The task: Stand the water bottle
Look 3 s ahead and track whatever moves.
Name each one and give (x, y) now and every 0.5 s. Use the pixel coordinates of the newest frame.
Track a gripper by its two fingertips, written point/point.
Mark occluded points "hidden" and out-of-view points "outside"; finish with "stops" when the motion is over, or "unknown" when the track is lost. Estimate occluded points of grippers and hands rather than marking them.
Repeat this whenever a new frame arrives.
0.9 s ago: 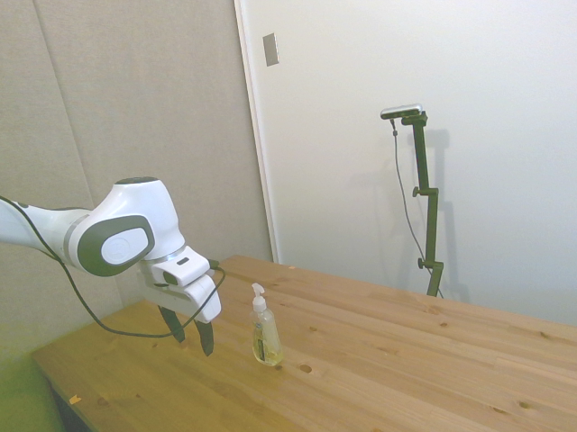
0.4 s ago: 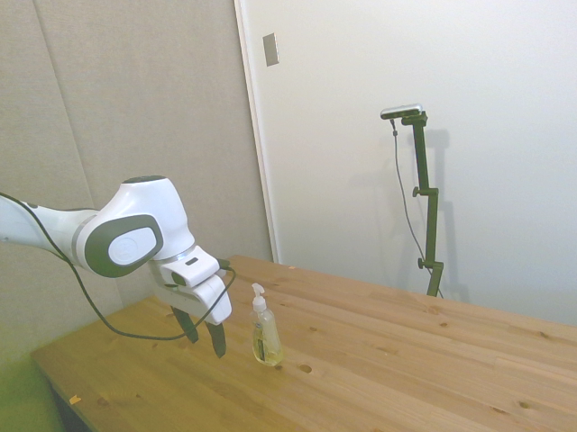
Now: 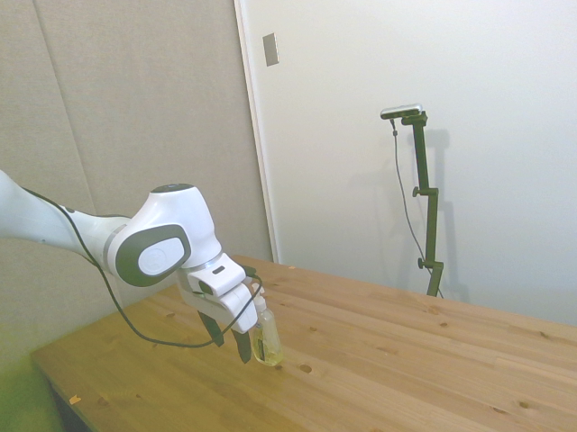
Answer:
clear pump bottle with yellow liquid: (266, 333) (266, 333) (266, 333) (280, 329) (288, 329) (294, 331) (298, 332)
gripper: (246, 357)/(222, 342) (256, 349)/(240, 339) (257, 342)/(250, 337) (265, 336)/(264, 336) (286, 330)/(286, 330) (283, 325)/(283, 325) (260, 326)/(253, 323)

